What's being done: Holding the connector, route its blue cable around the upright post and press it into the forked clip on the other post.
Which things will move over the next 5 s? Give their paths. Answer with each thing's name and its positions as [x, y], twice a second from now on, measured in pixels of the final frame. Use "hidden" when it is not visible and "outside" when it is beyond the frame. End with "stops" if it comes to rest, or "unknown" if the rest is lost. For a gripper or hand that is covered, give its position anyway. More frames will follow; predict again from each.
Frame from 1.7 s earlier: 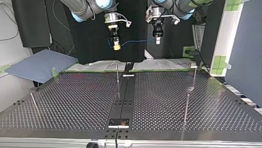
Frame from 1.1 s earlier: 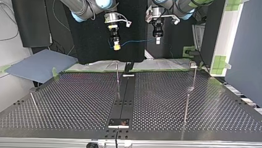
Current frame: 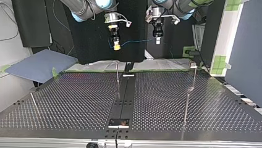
yellow connector: [117, 47] [117, 47] [117, 47] [117, 47] [117, 47] [117, 47] [117, 47] [117, 47] [116, 48] [120, 47] [124, 47]
robot's right gripper: [117, 47] [117, 47] [117, 47] [117, 47] [117, 47] [117, 47] [117, 47] [117, 47] [117, 47] [117, 47] [124, 47]

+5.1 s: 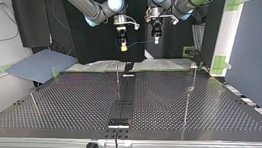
yellow connector: [124, 48] [121, 49] [117, 51] [113, 54] [112, 59] [113, 63] [116, 69] [119, 77] [121, 86] [122, 96] [122, 103]
blue cable: [152, 40] [150, 45] [147, 48] [147, 51] [148, 55] [149, 57] [153, 62] [159, 69] [165, 77] [171, 89] [176, 101]
robot's left gripper: [156, 43] [155, 43] [152, 53] [157, 55] [161, 57] [167, 59] [173, 65] [185, 74] [195, 79] [202, 92] [220, 112]
robot's right gripper: [124, 48] [120, 49] [117, 50] [114, 54] [113, 59] [113, 62] [118, 69] [120, 76] [122, 85] [123, 95] [121, 103]

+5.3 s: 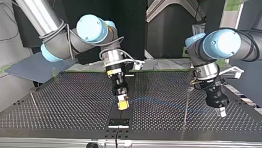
yellow connector: [123, 105] [126, 104] [125, 103] [125, 99] [124, 93] [123, 89] [120, 85] [113, 81] [105, 74] [98, 67] [91, 60]
blue cable: [180, 106] [179, 107] [178, 107] [176, 106] [173, 106] [171, 104] [169, 103] [167, 101] [164, 98] [162, 94] [160, 91]
robot's left gripper: [223, 115] [222, 116] [210, 113] [207, 112] [203, 110] [199, 111] [192, 106] [192, 106] stops
robot's right gripper: [124, 103] [128, 101] [125, 102] [125, 98] [124, 90] [124, 86] [121, 84] [113, 80] [105, 73] [98, 66] [93, 60]

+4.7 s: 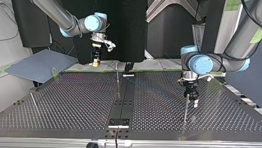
yellow connector: [95, 64] [89, 57] [90, 51] [92, 48] [94, 51] [96, 51] [98, 47] [100, 38] [99, 38] [99, 42] [97, 47]
blue cable: [161, 92] [159, 91] [158, 89] [158, 88] [158, 87] [159, 86] [159, 86] [159, 83] [160, 82] stops
robot's right gripper: [96, 63] [90, 57] [92, 47] [93, 48] [95, 51] [98, 52] [99, 47] [100, 37] [100, 37] [100, 42] [98, 45]

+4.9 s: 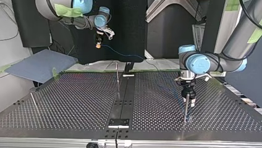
yellow connector: [98, 46] [94, 50] [90, 55] [91, 58] [92, 57] [92, 57] [92, 57] [90, 57] stops
robot's left gripper: [189, 103] [189, 103] [189, 103] [190, 102] [191, 101] [191, 96] [207, 90] [234, 101] [242, 114] [242, 115] [220, 98]
robot's right gripper: [98, 45] [94, 46] [89, 54] [92, 58] [93, 56] [93, 56] [93, 56] [90, 56] stops

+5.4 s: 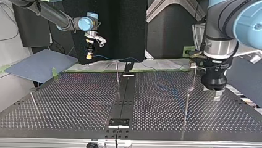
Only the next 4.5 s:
robot's left gripper: [212, 93] [211, 88] [211, 88] [211, 88] [208, 86] [186, 79] [167, 74] [158, 78] [165, 86] [167, 89]

